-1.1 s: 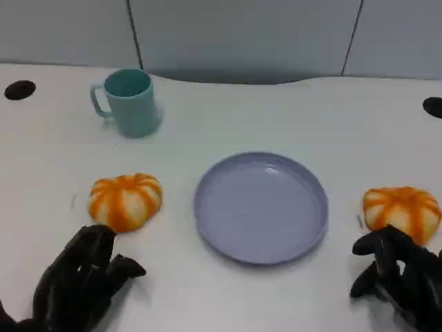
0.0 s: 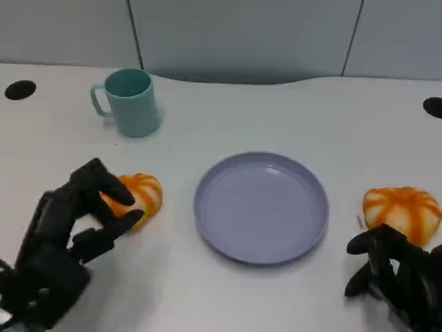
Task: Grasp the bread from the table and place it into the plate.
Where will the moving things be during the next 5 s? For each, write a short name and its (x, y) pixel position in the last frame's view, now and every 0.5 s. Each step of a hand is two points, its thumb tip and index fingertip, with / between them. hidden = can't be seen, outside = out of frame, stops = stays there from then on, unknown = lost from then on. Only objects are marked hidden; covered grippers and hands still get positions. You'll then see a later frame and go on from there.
orange striped bread bun: (125, 202) (126, 202) (127, 203) (135, 202) (146, 201) (181, 156) (278, 149) (279, 186) (263, 199) (254, 203) (258, 202)
left black robot hand: (142, 212)/(133, 202) (140, 217)/(135, 193) (138, 222)/(138, 185) (143, 221)/(145, 181) (153, 216)/(156, 182) (193, 177)/(186, 133) (278, 179)/(286, 131) (281, 207)/(295, 166) (279, 198)/(300, 142) (254, 161)/(268, 100) (172, 174)/(149, 139)
right black robot hand: (346, 295)/(348, 250) (344, 296)/(346, 252) (342, 298)/(345, 253) (342, 300)/(345, 255) (344, 303)/(347, 258) (343, 301)/(346, 256) (338, 297)/(340, 253) (329, 298)/(332, 253) (328, 298)/(332, 253) (331, 295)/(335, 251) (336, 296)/(339, 252)

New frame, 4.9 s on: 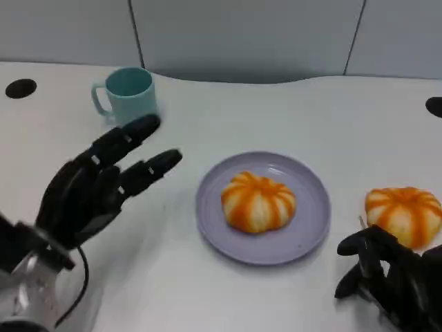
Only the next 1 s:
left black robot hand: (181, 154)/(159, 120) (137, 252)/(109, 212) (125, 284)/(99, 244)

